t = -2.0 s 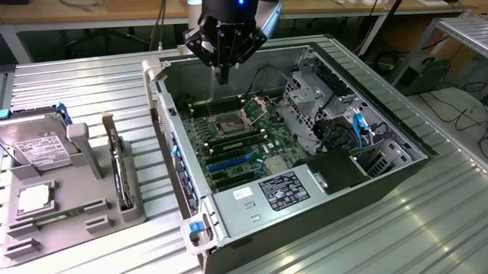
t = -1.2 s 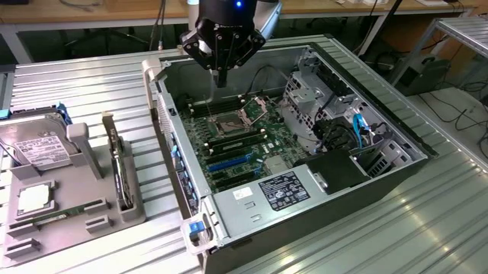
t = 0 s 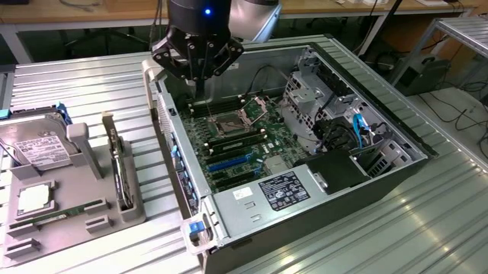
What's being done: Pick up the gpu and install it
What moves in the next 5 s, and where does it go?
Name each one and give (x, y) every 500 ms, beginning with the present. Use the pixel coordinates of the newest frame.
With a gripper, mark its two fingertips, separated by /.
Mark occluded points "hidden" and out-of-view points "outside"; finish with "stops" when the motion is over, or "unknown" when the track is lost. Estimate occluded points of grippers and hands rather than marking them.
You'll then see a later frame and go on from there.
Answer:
black two-finger gripper: (197, 99)/(203, 99) (182, 104)/(188, 103) (167, 108)/(173, 108) (152, 113)/(158, 113) (140, 118)/(146, 117) (129, 123)/(135, 122) (119, 127)/(125, 126) (108, 132)/(114, 130) (101, 135)/(109, 134) (99, 137)/(112, 135) (97, 139)/(116, 135)

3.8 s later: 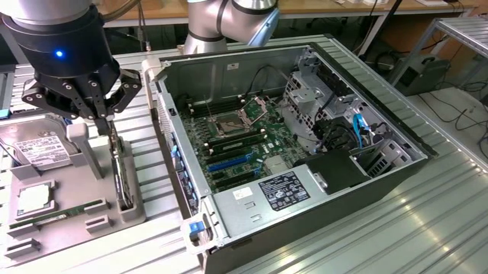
black two-finger gripper: (101, 135)/(108, 133) (100, 137)/(111, 134) (98, 139)/(114, 135) (96, 140)/(118, 136) (95, 142)/(121, 137) (95, 147)/(121, 141) (95, 151)/(121, 146) (95, 155)/(121, 150) (96, 159)/(121, 154) (97, 163)/(123, 158) (99, 167)/(124, 161)

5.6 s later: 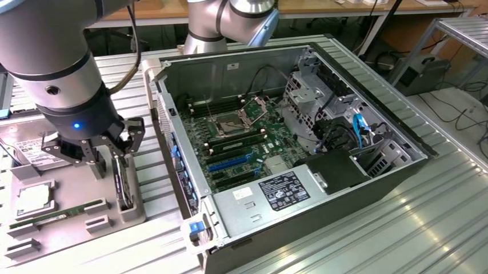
black two-finger gripper: (101, 171)/(126, 166) (103, 173)/(127, 168) (105, 175)/(129, 170) (106, 177)/(130, 171) (107, 178)/(130, 172) (107, 179)/(130, 173) (108, 179)/(130, 174) (108, 179)/(130, 174) (108, 179)/(129, 174) (111, 178)/(125, 175) (112, 178)/(125, 175)

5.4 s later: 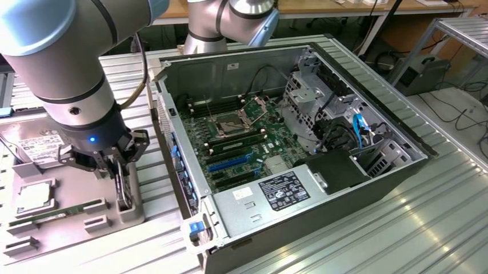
graphics card: (119, 167) (121, 165) (121, 163) (120, 159) (118, 155) (115, 149) (112, 141) (115, 132) (125, 120) (143, 101) (171, 91)
black two-finger gripper: (114, 177)/(127, 174) (115, 176)/(128, 173) (115, 174)/(128, 171) (113, 169)/(127, 166) (112, 164)/(125, 161) (109, 158)/(123, 155) (105, 149)/(120, 145) (109, 140)/(124, 136) (117, 126)/(133, 122) (134, 104)/(151, 100) (161, 91)/(177, 88)

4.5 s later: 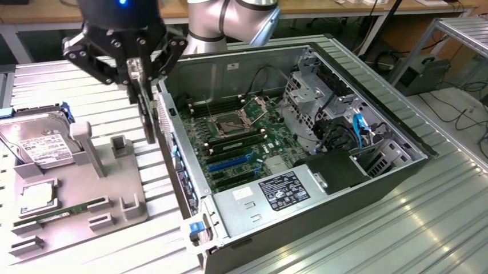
graphics card: (143, 101) (171, 91) (194, 85) (209, 83) (223, 83) (235, 83) (247, 85) (256, 86) (262, 88) stops
black two-finger gripper: (134, 104)/(151, 100) (161, 91)/(177, 88) (184, 83)/(199, 80) (200, 81)/(214, 78) (214, 82)/(227, 78) (227, 83)/(240, 79) (239, 85)/(251, 82) (250, 88)/(260, 84) (256, 91)/(266, 86) stops

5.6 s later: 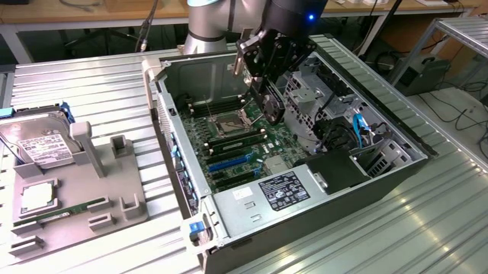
graphics card: (264, 89) (262, 89) (260, 90) (258, 90) (256, 90) (253, 91) (252, 91) (251, 92) (250, 94) stops

